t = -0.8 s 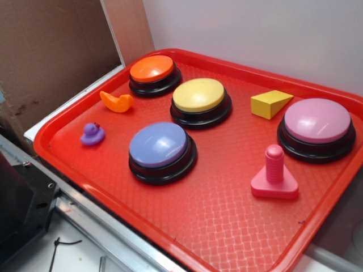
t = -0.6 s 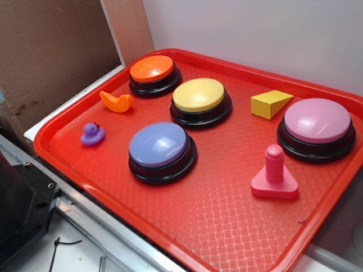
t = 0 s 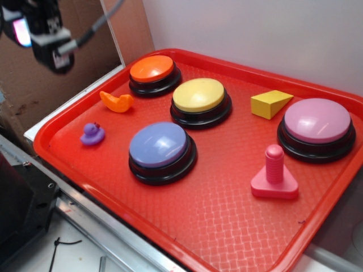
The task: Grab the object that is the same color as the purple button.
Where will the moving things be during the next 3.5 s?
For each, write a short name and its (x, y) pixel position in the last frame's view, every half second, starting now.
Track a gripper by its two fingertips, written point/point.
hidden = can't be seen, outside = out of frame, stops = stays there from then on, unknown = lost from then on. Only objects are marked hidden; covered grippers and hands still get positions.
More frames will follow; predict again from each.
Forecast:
black robot gripper: (60, 71)/(27, 46) (73, 124)/(49, 97) (67, 120)/(45, 99) (77, 133)/(55, 111) (87, 146)/(65, 124) (91, 155)/(71, 136) (81, 141)/(62, 127) (42, 100)/(19, 91)

